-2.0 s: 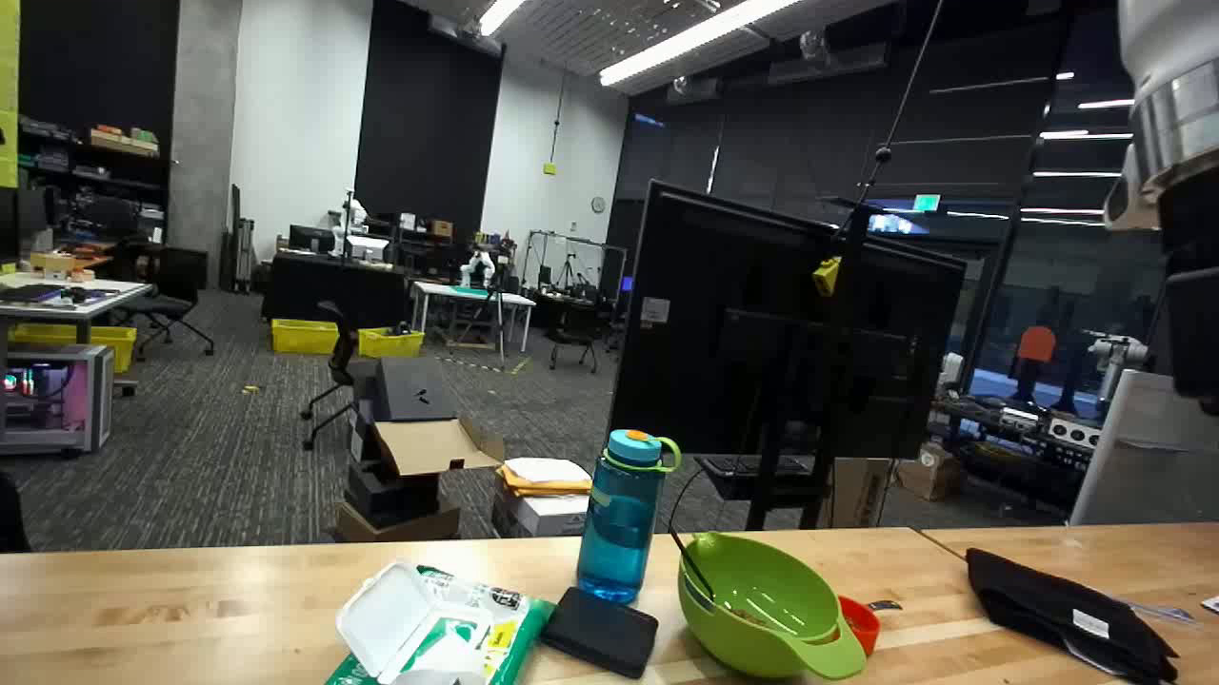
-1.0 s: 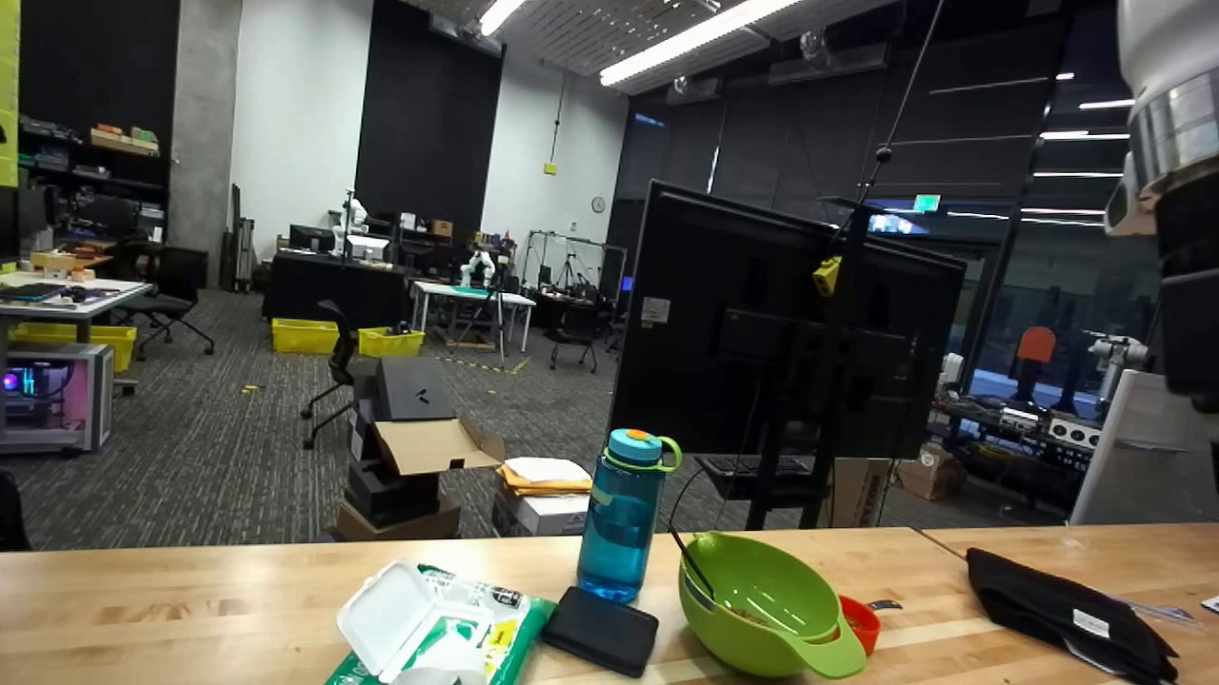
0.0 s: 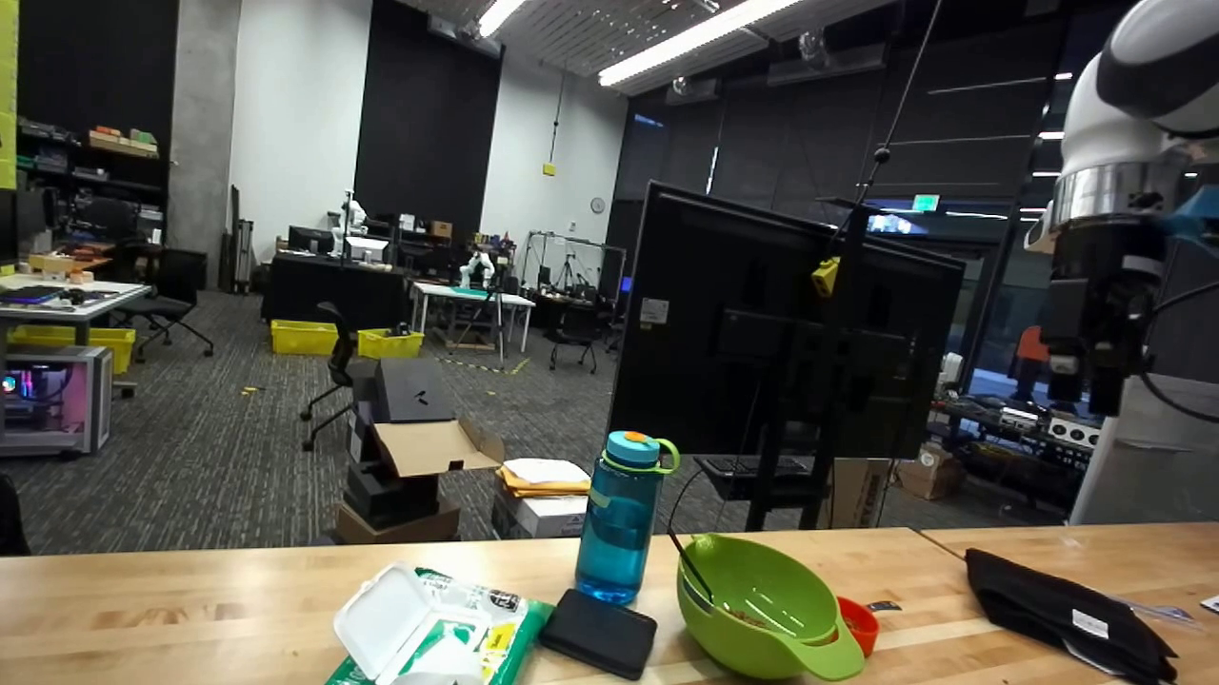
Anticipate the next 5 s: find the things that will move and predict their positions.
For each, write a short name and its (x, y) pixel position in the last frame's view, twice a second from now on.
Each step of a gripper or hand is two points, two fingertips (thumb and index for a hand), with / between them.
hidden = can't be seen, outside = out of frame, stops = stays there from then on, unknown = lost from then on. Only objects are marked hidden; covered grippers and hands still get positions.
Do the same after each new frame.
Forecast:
gripper: (1100, 416)/(1066, 402) (995, 440)/(965, 425) (955, 474)/(923, 456) (928, 507)/(897, 493) (936, 537)/(904, 525) (984, 547)/(949, 530) (982, 546)/(947, 529) (979, 559)/(944, 543) (951, 568)/(919, 554) (931, 582)/(902, 566) (925, 599)/(899, 579)

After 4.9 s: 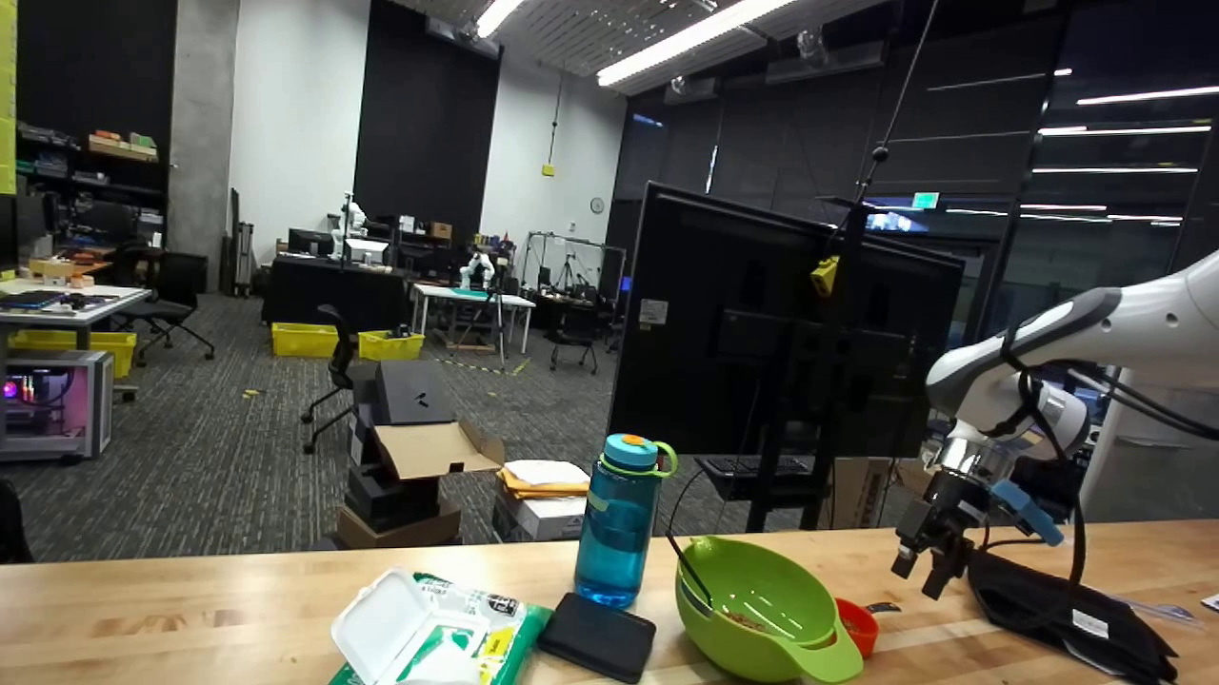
gripper: (927, 597)/(899, 577) (912, 613)/(888, 591) (893, 611)/(872, 588) (890, 606)/(870, 581) (891, 613)/(874, 585) (895, 620)/(878, 589) (899, 626)/(882, 595) (897, 630)/(884, 604) (895, 632)/(885, 612) (892, 627)/(889, 622) (894, 629)/(891, 623)

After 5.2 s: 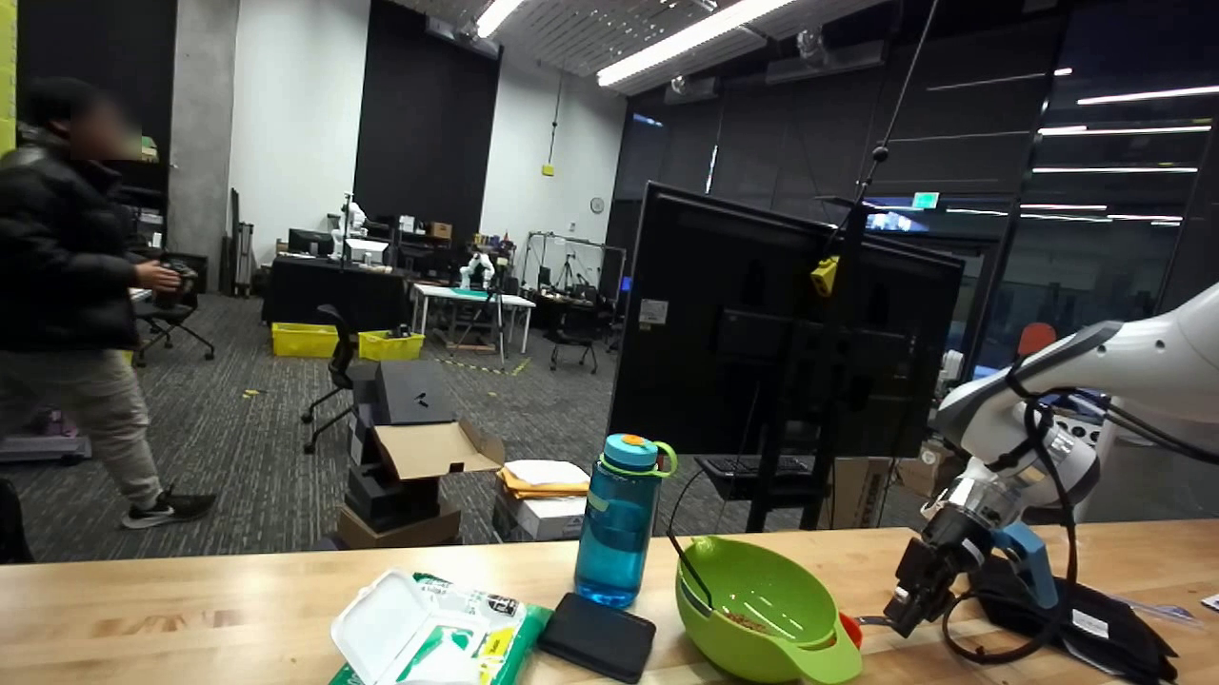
passer-by's hand: (170, 268)/(179, 278) (366, 286)/(372, 292) outside outside outside outside outside outside outside outside outside
gripper: (896, 633)/(890, 621) (907, 640)/(893, 610) (908, 639)/(896, 605) (906, 640)/(896, 604) (897, 640)/(889, 603) (850, 628)/(846, 591) (839, 623)/(834, 586) (851, 625)/(843, 585) (867, 630)/(856, 588) stops

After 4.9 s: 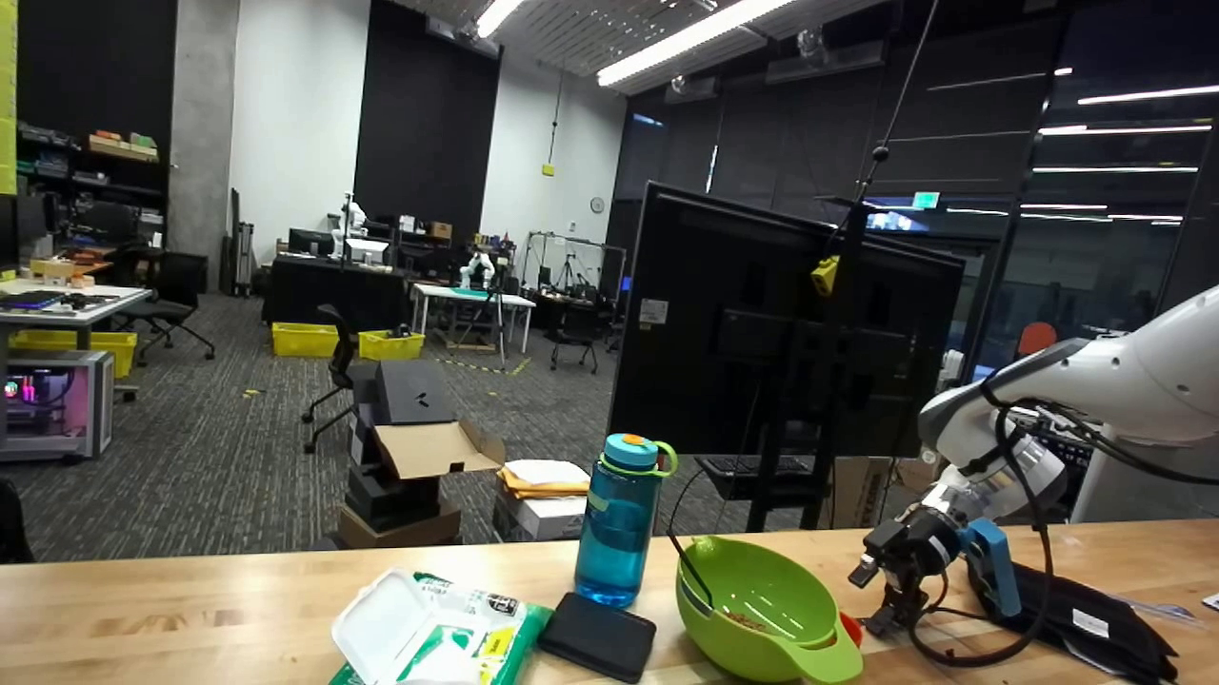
gripper: (869, 632)/(854, 587) (880, 638)/(863, 592) (900, 650)/(884, 603) (900, 650)/(886, 605) (899, 650)/(886, 606) (890, 647)/(879, 604) (883, 645)/(875, 617) (884, 645)/(878, 624) (888, 631)/(885, 619) (895, 621)/(894, 614) (900, 615)/(900, 611)

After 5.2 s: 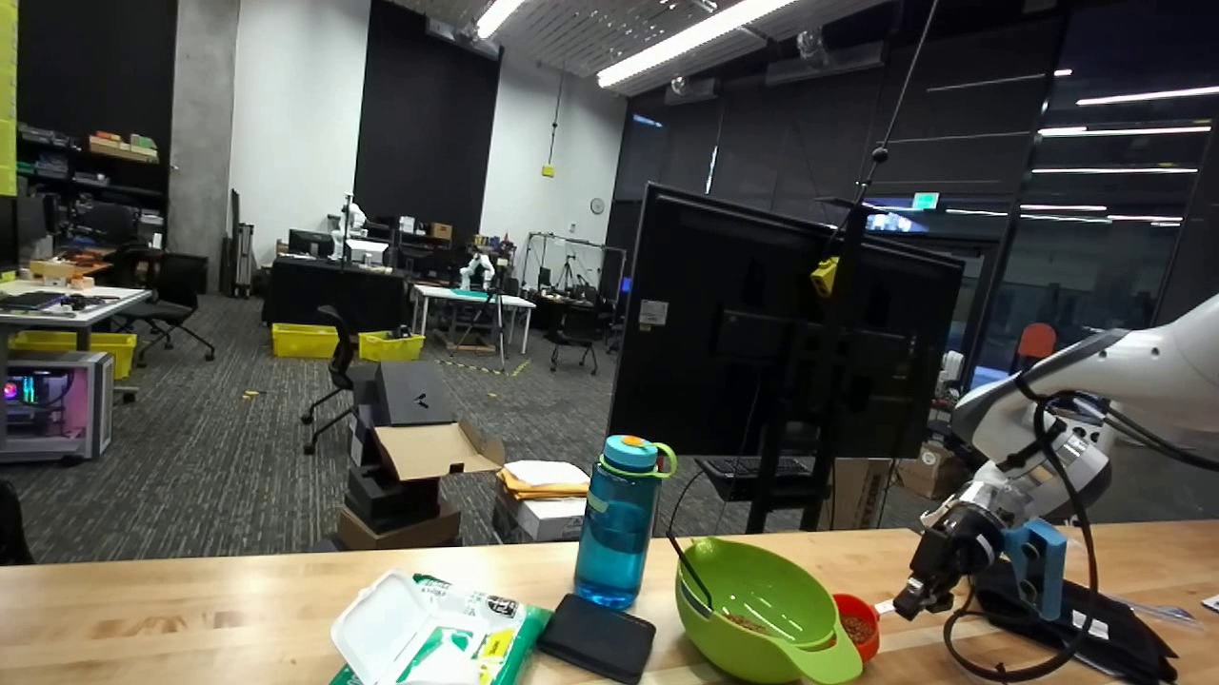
red measuring cup with metal handle: (855, 622) (856, 620) (857, 617) (855, 609) (855, 598) (861, 579) (860, 561) (836, 547) (822, 537) (814, 542) (811, 551)
gripper: (901, 614)/(901, 611) (904, 614)/(904, 610) (902, 608)/(902, 604) (896, 599)/(896, 595) (894, 582)/(894, 579) (908, 563)/(908, 560) (904, 546)/(905, 543) (882, 536)/(882, 533) (868, 524)/(869, 521) (860, 526)/(860, 523) (862, 533)/(863, 530)

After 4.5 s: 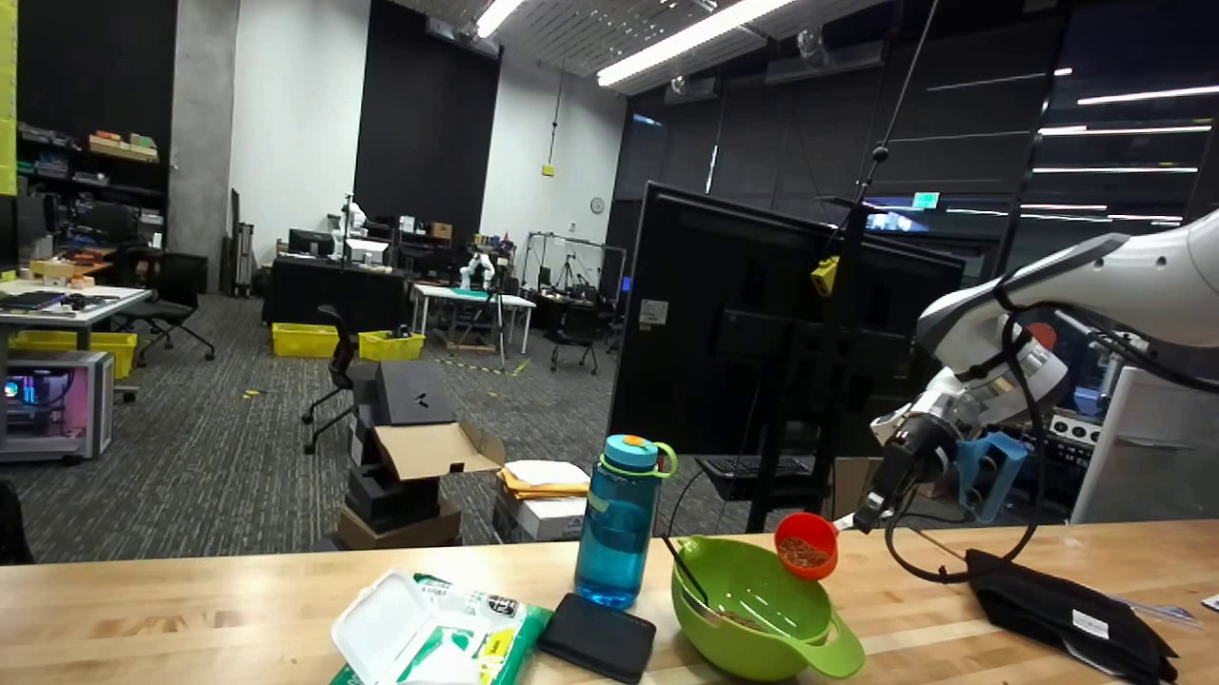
red measuring cup with metal handle: (813, 542) (811, 552) (807, 563) (799, 575) (790, 581) (782, 579) (776, 585) (761, 579) (758, 596) (763, 597) (768, 597)
gripper: (859, 527)/(860, 524) (862, 533)/(863, 531) (853, 540)/(854, 538) (844, 545)/(845, 543) (818, 543)/(819, 542) (803, 533)/(804, 533) (793, 538)/(794, 538) (774, 529)/(775, 530) (767, 524)/(768, 525) (774, 533)/(775, 534) (788, 544)/(791, 549)

